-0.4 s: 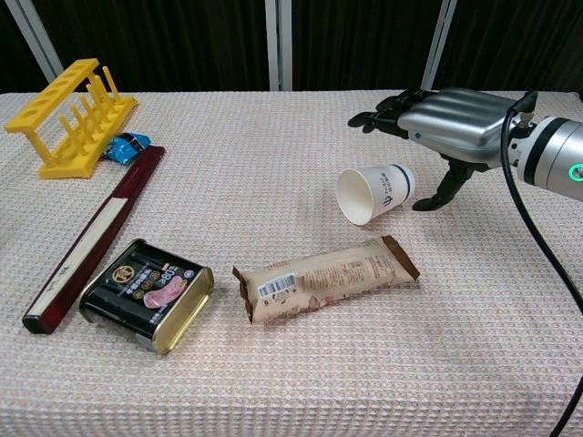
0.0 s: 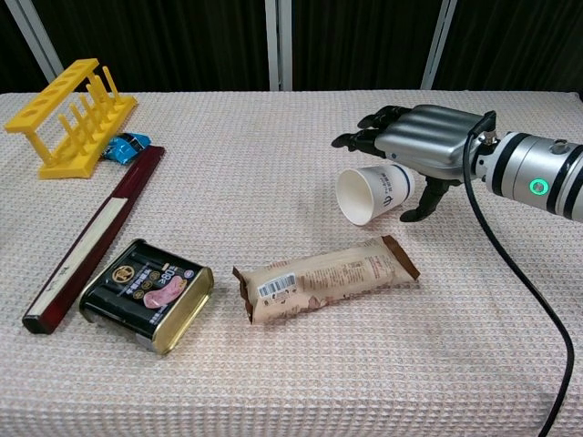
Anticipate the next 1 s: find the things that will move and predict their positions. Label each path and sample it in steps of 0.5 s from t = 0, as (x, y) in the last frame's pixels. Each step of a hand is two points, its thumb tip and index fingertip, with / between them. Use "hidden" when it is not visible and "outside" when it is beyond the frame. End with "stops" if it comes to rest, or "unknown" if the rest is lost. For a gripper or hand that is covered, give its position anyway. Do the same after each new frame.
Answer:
white paper cup: (374, 193) (363, 181) (370, 141)
five-fingered robot hand: (402, 218)/(332, 144) (354, 208)/(329, 179) (361, 145)/(353, 122)

